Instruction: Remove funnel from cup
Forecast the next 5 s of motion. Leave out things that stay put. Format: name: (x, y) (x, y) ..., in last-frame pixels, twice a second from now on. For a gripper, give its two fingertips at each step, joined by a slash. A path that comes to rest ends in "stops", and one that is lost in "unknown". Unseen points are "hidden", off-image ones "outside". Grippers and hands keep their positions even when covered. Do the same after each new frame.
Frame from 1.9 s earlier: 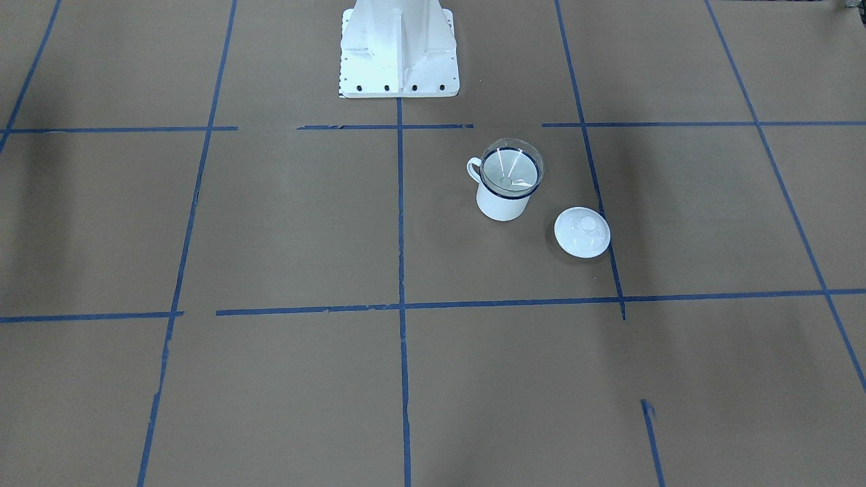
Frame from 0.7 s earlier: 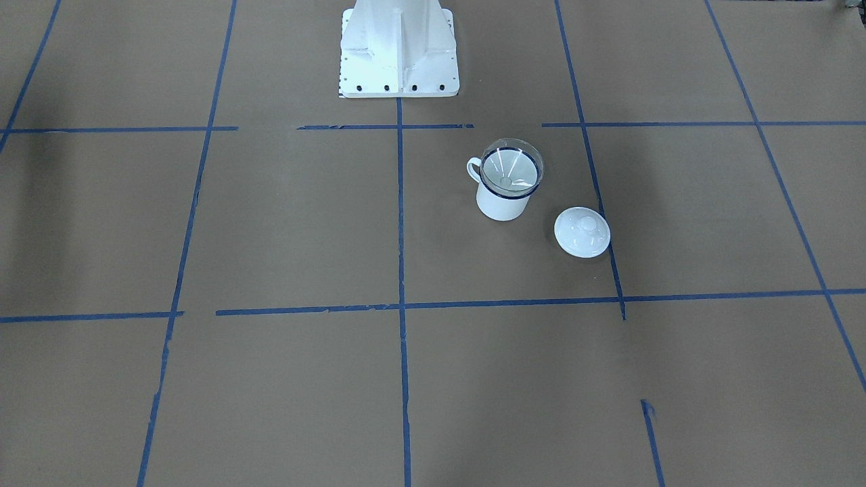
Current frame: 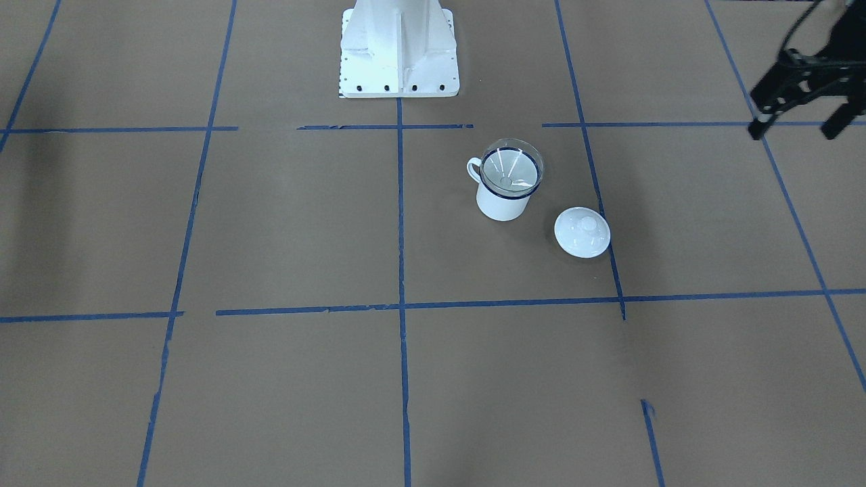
clear plastic funnel: (510, 173) (510, 173) (510, 173) (510, 173) (510, 173) (520, 171) (552, 164) (584, 157) (610, 184) (626, 267) (618, 310)
robot's left gripper: (827, 137)/(759, 137) (641, 129)/(582, 131) (556, 156)/(504, 157) (522, 159)/(474, 161) (506, 168)/(468, 169) (491, 173)/(481, 173) (486, 157)/(484, 157) (535, 133)/(533, 133) (595, 180)/(593, 180) (633, 275)/(632, 276) (607, 313)/(607, 314)

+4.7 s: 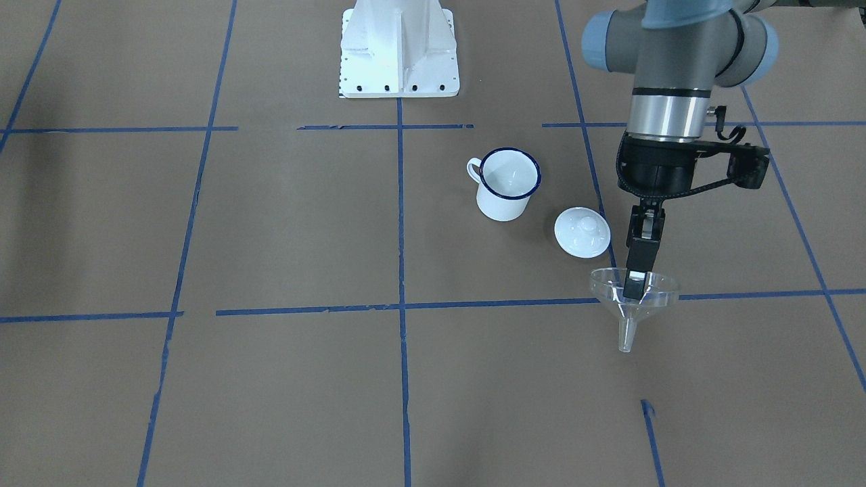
clear plastic funnel: (632, 299) (610, 316) (588, 334) (580, 340) stops
robot's left gripper: (633, 296)/(633, 297) (597, 321)/(597, 322) (583, 329)/(583, 330) (585, 335)/(585, 336) (588, 329)/(585, 339) (583, 299)/(565, 313) (597, 253)/(565, 265) (632, 221)/(592, 225) (636, 215)/(593, 220) (612, 216)/(569, 220) (603, 223)/(562, 227)

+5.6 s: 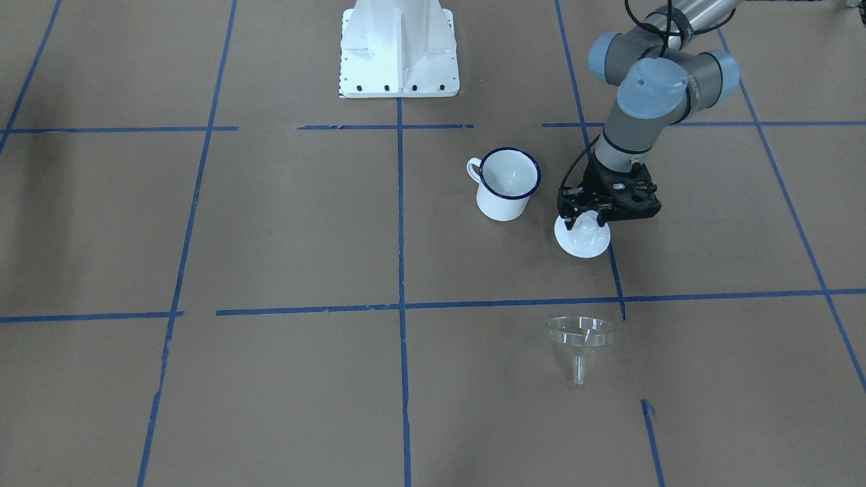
white round lid: (582, 233) (582, 233) (582, 234) (584, 234) (594, 233) (615, 203) (592, 185) (555, 175) (517, 166) stops
robot's left gripper: (601, 224)/(568, 227) (599, 227)/(572, 229) (598, 228)/(575, 230) (598, 228)/(579, 230) (608, 228)/(590, 229) (637, 198)/(618, 201) (600, 152)/(581, 156) (531, 139)/(513, 144) (521, 151)/(503, 157) (525, 157)/(507, 162) (529, 158)/(511, 163)

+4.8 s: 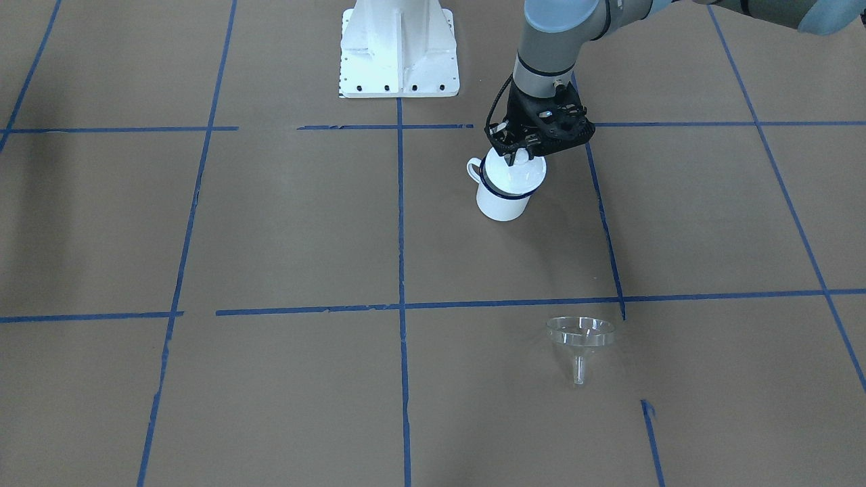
robot's left gripper: (528, 158)/(511, 163) (528, 158)/(510, 162) (526, 158)/(508, 162) (527, 158)/(509, 163) (542, 151)/(496, 163) (577, 164)/(525, 170) (674, 201)/(614, 202) outside/(807, 237) outside outside outside

